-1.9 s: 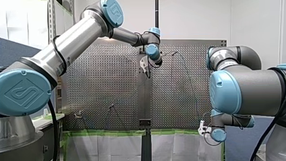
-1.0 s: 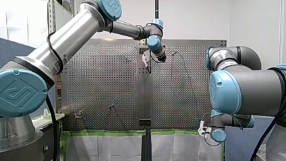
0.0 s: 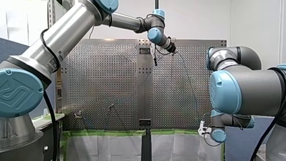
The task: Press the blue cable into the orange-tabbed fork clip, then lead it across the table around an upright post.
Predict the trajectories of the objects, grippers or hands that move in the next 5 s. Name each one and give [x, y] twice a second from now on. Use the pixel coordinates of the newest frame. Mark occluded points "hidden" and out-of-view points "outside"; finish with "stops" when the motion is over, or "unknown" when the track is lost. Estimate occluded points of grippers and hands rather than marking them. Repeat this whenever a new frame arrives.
robot's left gripper: [174, 49] [174, 49] [172, 50] [170, 51] [167, 51] [167, 51] [164, 49] [157, 41] [153, 32] [149, 22] [144, 18]

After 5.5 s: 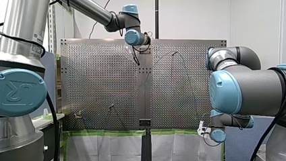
robot's left gripper: [147, 40] [144, 51] [140, 64] [137, 74] [129, 83] [122, 89] stops

